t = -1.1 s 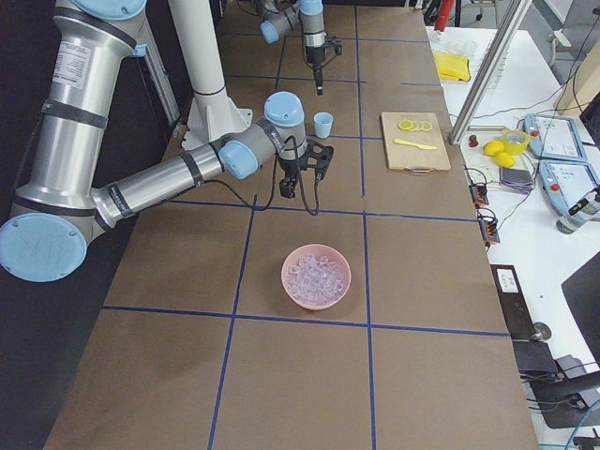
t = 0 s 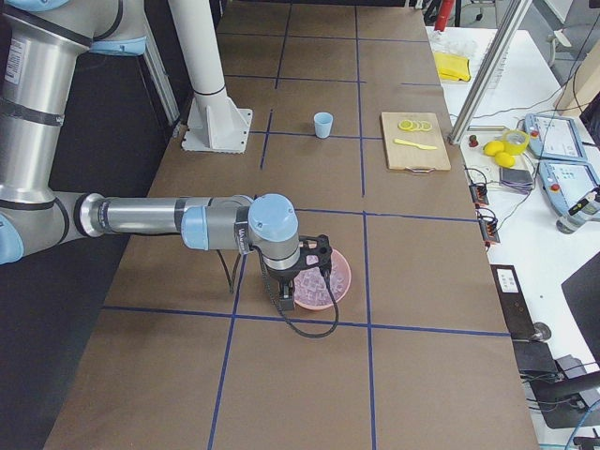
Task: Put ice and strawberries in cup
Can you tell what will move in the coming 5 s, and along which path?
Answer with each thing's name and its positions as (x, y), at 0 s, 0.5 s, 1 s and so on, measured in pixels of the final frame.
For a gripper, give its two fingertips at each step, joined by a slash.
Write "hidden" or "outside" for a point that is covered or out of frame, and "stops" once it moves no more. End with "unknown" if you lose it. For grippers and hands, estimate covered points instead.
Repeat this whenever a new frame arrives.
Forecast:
left gripper: (288, 311)/(288, 307) (295, 312)/(295, 308) (297, 310)/(297, 305) (303, 303)/(303, 298) (311, 295)/(311, 290) (315, 290)/(316, 286) (319, 287)/(321, 282) (322, 286)/(326, 281) (316, 293)/(319, 287) (310, 300)/(312, 294) (306, 305)/(307, 299)

